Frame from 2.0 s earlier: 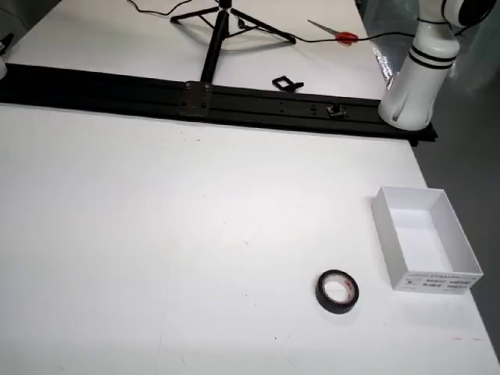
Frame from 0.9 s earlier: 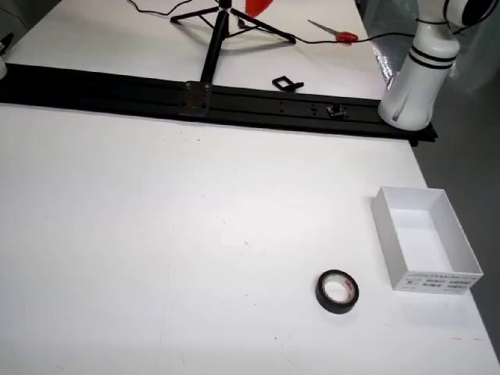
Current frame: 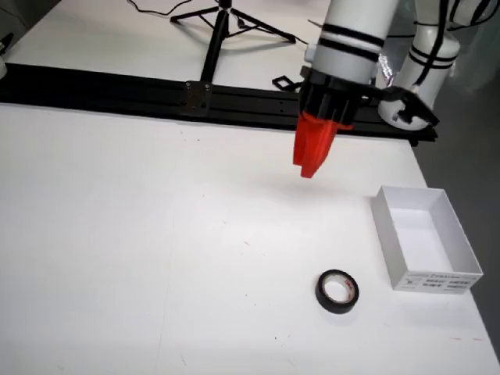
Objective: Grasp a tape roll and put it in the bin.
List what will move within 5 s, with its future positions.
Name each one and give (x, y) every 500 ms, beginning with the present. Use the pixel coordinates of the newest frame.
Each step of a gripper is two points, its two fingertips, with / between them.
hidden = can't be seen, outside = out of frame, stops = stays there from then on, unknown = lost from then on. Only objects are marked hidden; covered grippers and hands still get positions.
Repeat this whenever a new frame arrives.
black tape roll: (337, 291) (337, 291) (337, 291) (337, 291) (337, 291) (338, 294) (339, 303) (326, 294) (374, 227) (448, 172) (444, 181)
gripper: (324, 170)/(311, 153) (355, 231)/(335, 202) (368, 246)/(344, 215) (360, 261)/(339, 230) (360, 275)/(339, 244) (355, 287)/(337, 259) (343, 276)/(343, 275) (329, 265)/(329, 264) (376, 195)/(376, 194) (438, 148)/(437, 147) (435, 160)/(434, 160)

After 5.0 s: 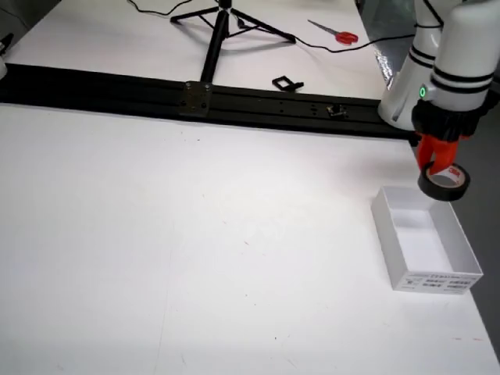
black tape roll: (444, 181) (430, 198) (434, 210) (406, 226) stops
gripper: (435, 160)/(434, 160) (423, 179)/(422, 178) (429, 194)/(422, 189) (430, 201)/(426, 199) (433, 172)/(433, 171) (373, 101)/(372, 101) (270, 36)/(270, 36) outside outside outside outside

